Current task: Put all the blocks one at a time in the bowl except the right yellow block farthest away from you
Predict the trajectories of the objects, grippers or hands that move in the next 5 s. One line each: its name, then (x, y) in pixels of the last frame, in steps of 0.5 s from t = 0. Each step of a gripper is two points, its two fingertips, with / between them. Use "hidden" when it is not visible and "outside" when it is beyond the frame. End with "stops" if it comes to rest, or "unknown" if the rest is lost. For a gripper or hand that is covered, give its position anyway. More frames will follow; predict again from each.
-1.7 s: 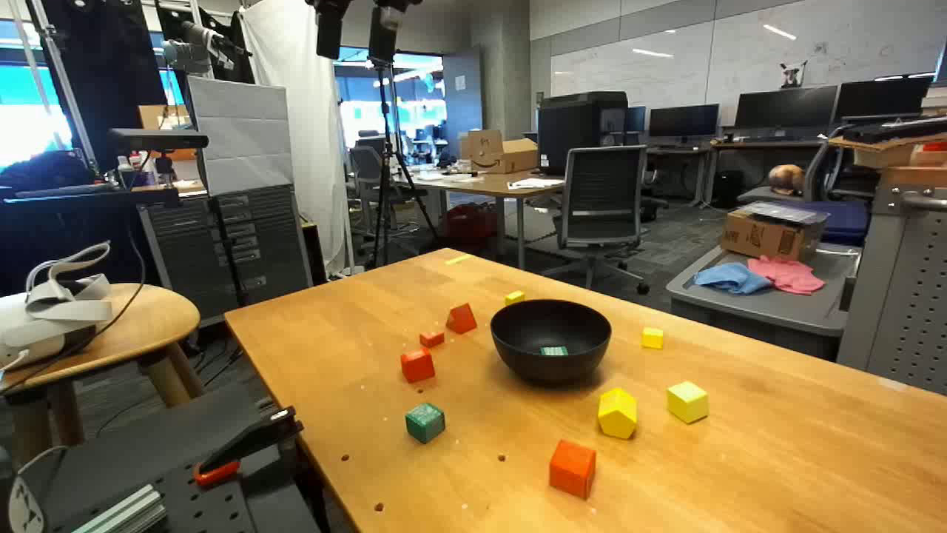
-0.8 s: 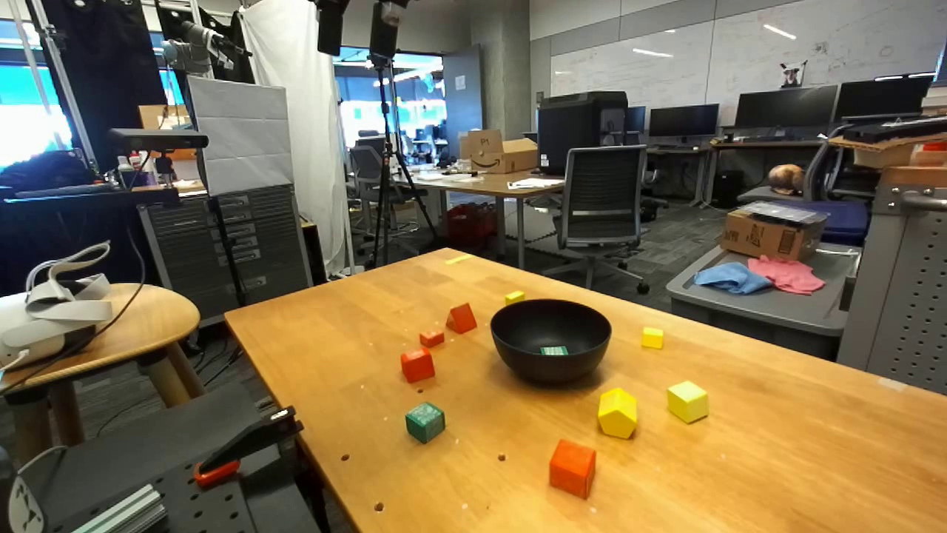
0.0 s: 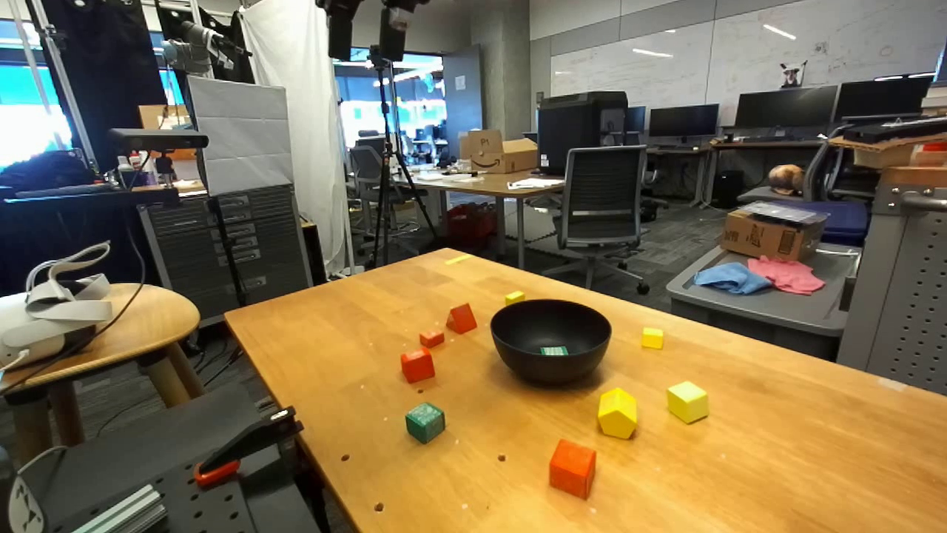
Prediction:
large red block: (417, 366) (417, 366) (417, 366) (417, 366) (417, 366) (417, 366) (417, 366) (417, 366) (415, 367) (446, 318) (513, 268)
gripper: (392, 58)/(343, 59) (435, 118)/(399, 120) (429, 146)/(394, 146) (419, 220)/(389, 208) (401, 316)/(382, 293) (411, 364)/(393, 336) (416, 368)/(400, 339) (426, 366)/(412, 339) (417, 381)/(409, 367) (438, 336)/(427, 326) (528, 274)/(511, 267)

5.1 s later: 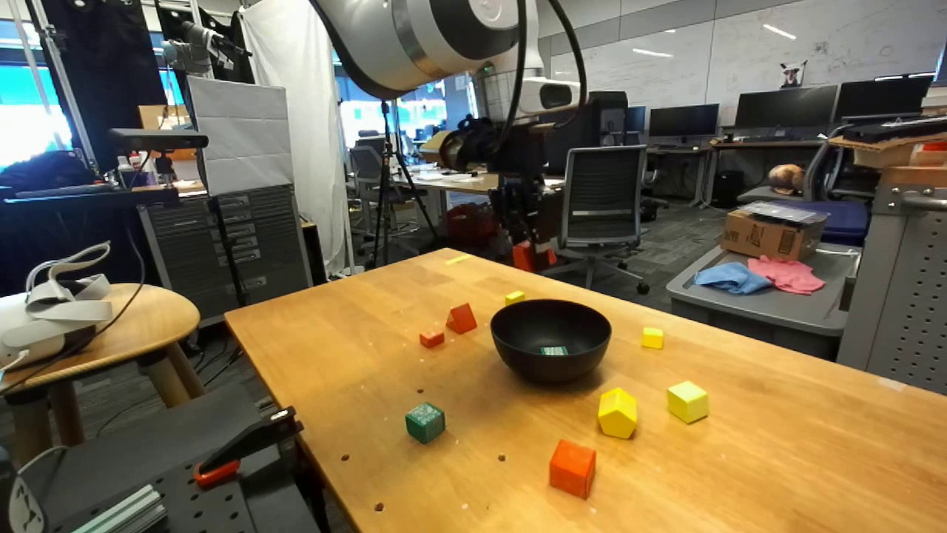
large red block: (534, 256) (535, 313) (531, 342) (530, 349) stops
gripper: (542, 269)/(524, 262) (545, 281)/(519, 270) (494, 249)/(457, 234) (460, 221)/(424, 210) (468, 232)/(433, 225) (461, 257)/(429, 248) (473, 260)/(442, 251) (480, 294)/(451, 281) (471, 315)/(444, 302) (463, 323)/(449, 316) (474, 297)/(472, 296)

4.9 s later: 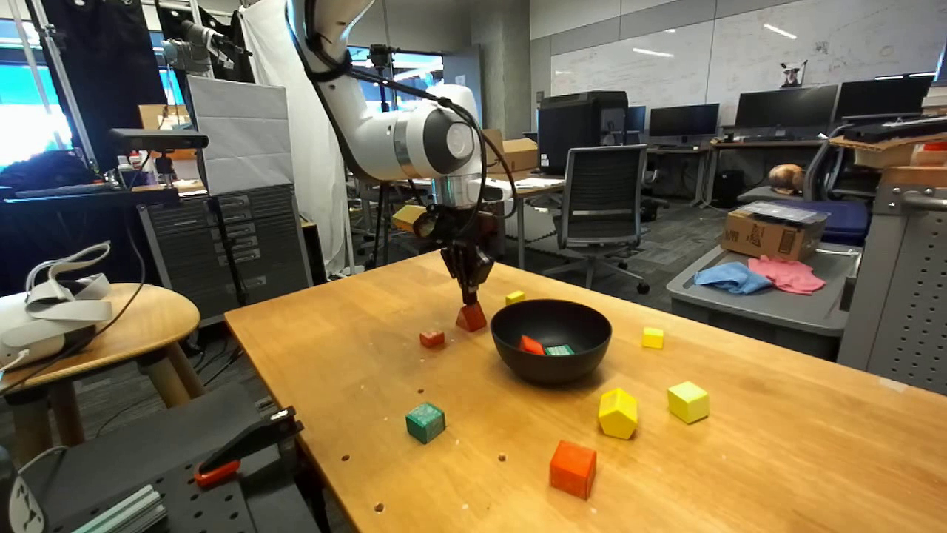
large red block: (530, 349) (530, 349) (530, 349) (530, 349) (530, 349) (530, 349) (530, 349) (534, 350) (557, 352) (570, 354) (570, 355)
small red block: (432, 338) (432, 338) (432, 338) (432, 338) (432, 338) (432, 338) (432, 339) (443, 338) (502, 317) (545, 304) (555, 320)
black bowl: (550, 341) (550, 341) (550, 341) (550, 341) (550, 341) (550, 341) (550, 341) (554, 342) (574, 350) (584, 354) (584, 354)
green block: (559, 355) (559, 355) (559, 355) (559, 355) (559, 355) (559, 355) (559, 355) (563, 357) (583, 366) (593, 370) (593, 370)
gripper: (473, 303)/(470, 301) (476, 287)/(465, 282) (460, 295)/(441, 283) (451, 313)/(437, 292) (462, 335)/(447, 316) (448, 346)/(433, 325) (448, 344)/(440, 334) (446, 342)/(440, 334) (512, 312)/(505, 303) (560, 310)/(554, 300) (581, 319)/(575, 306)

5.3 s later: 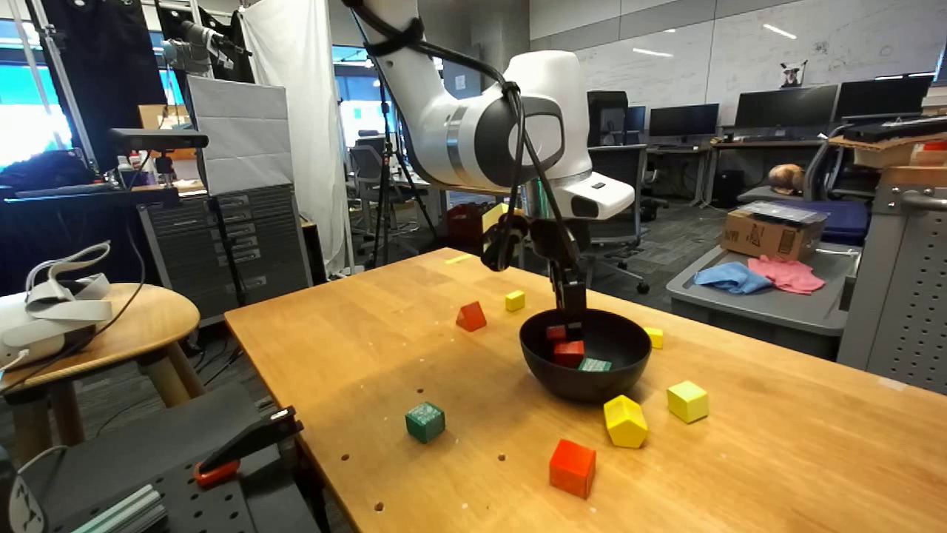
large red block: (570, 355) hidden (533, 336) stops
small red block: (558, 335) hidden (525, 338) stops
black bowl: (584, 354) (554, 330) stops
green block: (593, 370) hidden (555, 335) stops
gripper: (574, 340)/(564, 316) (520, 354)/(515, 338) (511, 329)/(510, 327) (527, 319)/(524, 308) (525, 255)/(504, 241) (522, 240)/(495, 230) (563, 226)/(526, 229) (572, 222)/(537, 230) (554, 240)/(520, 245) (538, 270)/(499, 269) (531, 284)/(493, 281)

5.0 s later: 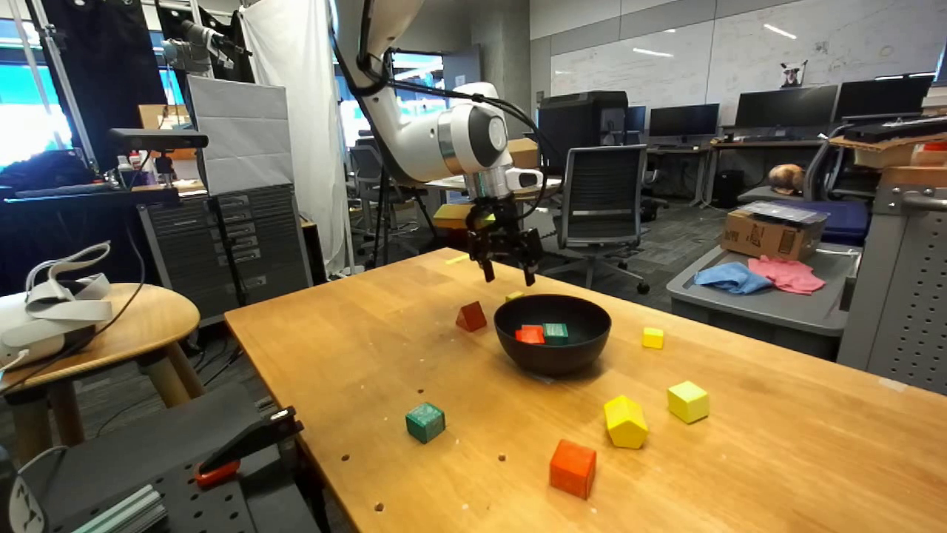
small yellow block: (515, 301) (515, 301) hidden hidden (598, 238) (591, 276) (585, 315) (579, 342) stops
gripper: (531, 284)/(493, 281) (537, 291)/(503, 288) (537, 308)/(524, 307) (557, 272)/(548, 272) (621, 237)/(610, 237) (599, 275)/(588, 273) (555, 305)/(545, 300) (574, 301)/(549, 288) (674, 311)/(623, 295) (678, 325)/(626, 307) (644, 364)/(596, 337)

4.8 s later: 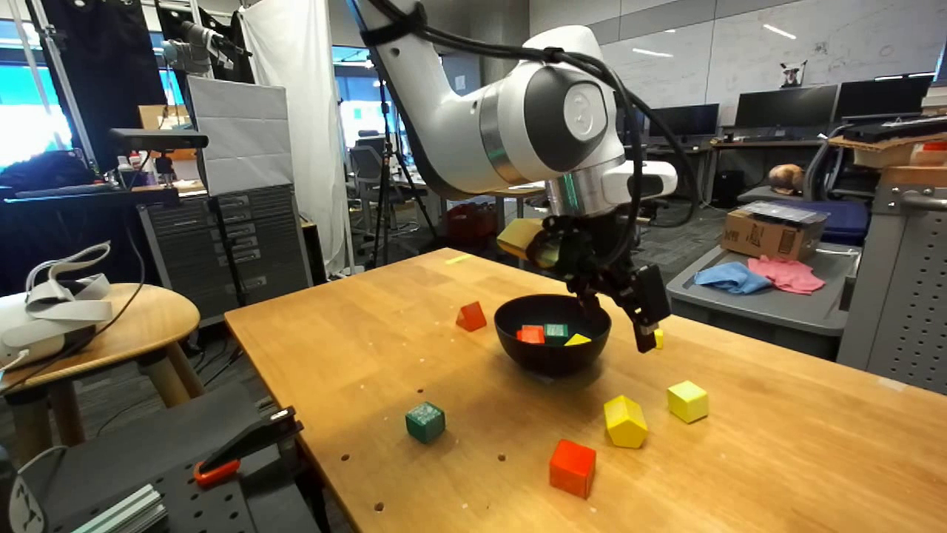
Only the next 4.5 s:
yellow cube: (687, 401) (687, 401) (687, 401) (687, 401) (687, 401) (689, 404) (692, 407) (697, 403) (694, 307) (624, 258)
gripper: (646, 349)/(597, 326) (642, 363)/(594, 337) (658, 356)/(603, 335) (722, 341)/(638, 323) (736, 378)/(653, 348) (720, 395)/(655, 362) (730, 419)/(677, 390) (715, 423)/(692, 410) (726, 316)/(698, 314) (639, 255)/(617, 256)

